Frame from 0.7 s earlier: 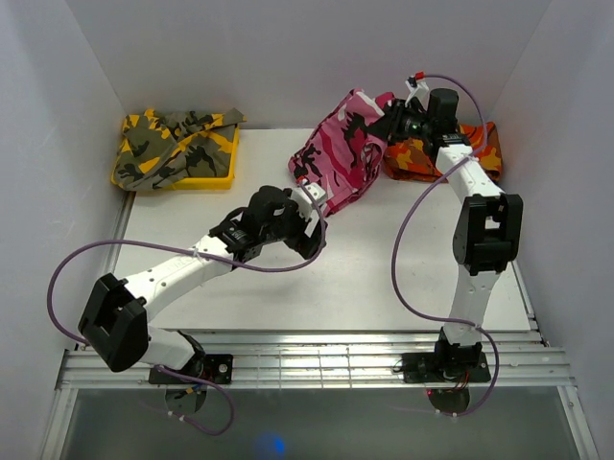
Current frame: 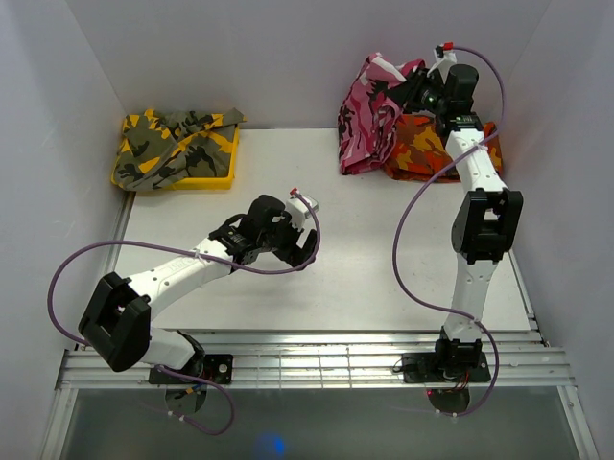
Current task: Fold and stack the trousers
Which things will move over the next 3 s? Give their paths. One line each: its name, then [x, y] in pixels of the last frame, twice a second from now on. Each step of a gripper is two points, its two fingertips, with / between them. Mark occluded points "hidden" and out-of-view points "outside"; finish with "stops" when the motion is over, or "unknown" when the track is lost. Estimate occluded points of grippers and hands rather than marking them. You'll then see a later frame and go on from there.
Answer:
pink camouflage trousers: [372, 117] [397, 100] [412, 108] [420, 128] [426, 134] stops
robot's left gripper: [292, 240]/[314, 258] [292, 240]/[314, 259] [292, 243]/[313, 261] [290, 246]/[312, 264] [288, 252]/[309, 269] stops
robot's right gripper: [388, 91]/[390, 91] [417, 70]/[420, 70] [439, 81]/[441, 82] [458, 115]/[461, 115] [473, 137]/[476, 137] [478, 136]/[485, 135] [480, 116]/[510, 112]

